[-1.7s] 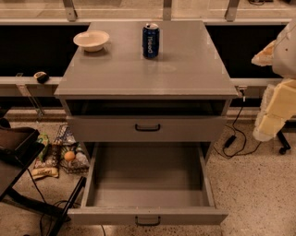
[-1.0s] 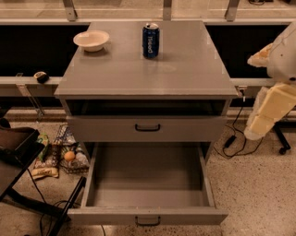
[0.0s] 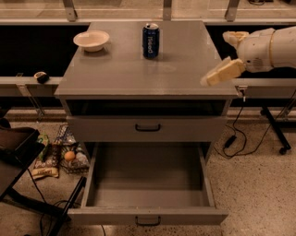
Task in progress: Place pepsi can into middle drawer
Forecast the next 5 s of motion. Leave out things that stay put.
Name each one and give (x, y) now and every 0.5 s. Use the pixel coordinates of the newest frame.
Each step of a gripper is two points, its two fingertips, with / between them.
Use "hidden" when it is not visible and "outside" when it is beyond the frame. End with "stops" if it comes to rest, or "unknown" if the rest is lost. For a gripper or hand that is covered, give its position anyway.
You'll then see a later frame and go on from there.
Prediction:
blue pepsi can: (151, 41) (151, 41) (151, 41) (151, 41) (151, 41) (151, 41) (151, 41) (150, 40) (150, 40) (153, 37) (161, 39)
white gripper with yellow fingers: (203, 83)/(224, 36) (195, 74)/(221, 32) (182, 65)/(209, 29) (166, 57)/(193, 29) (152, 51)/(179, 29) (143, 47)/(171, 28) (140, 42)/(160, 28) (140, 37)/(151, 29) (141, 37)/(149, 29) (143, 34)/(154, 26) (150, 36)/(163, 26)

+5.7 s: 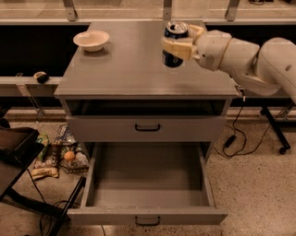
blue pepsi can: (174, 44) (174, 72) (174, 100) (171, 129) (160, 153) (153, 159) (142, 163) (126, 169) (112, 173) (111, 176) (111, 177)
white gripper with yellow fingers: (163, 42)/(179, 29) (164, 71)/(178, 58) (165, 100)/(178, 86) (163, 129)/(173, 115) (151, 154)/(160, 140) (144, 162)/(151, 146) (134, 167)/(140, 151) (117, 174)/(123, 157) (104, 178)/(109, 161) (102, 181)/(107, 164) (102, 182)/(107, 165)

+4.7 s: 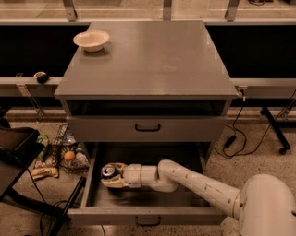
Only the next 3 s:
blue pepsi can: (111, 177) (110, 178) (109, 179) (111, 184) stops
white gripper with yellow fingers: (102, 182)/(107, 165) (101, 183)/(107, 166) (100, 187)/(106, 167) (104, 198)/(113, 157) (105, 205)/(112, 161) (111, 213)/(115, 165) (121, 218)/(125, 165)

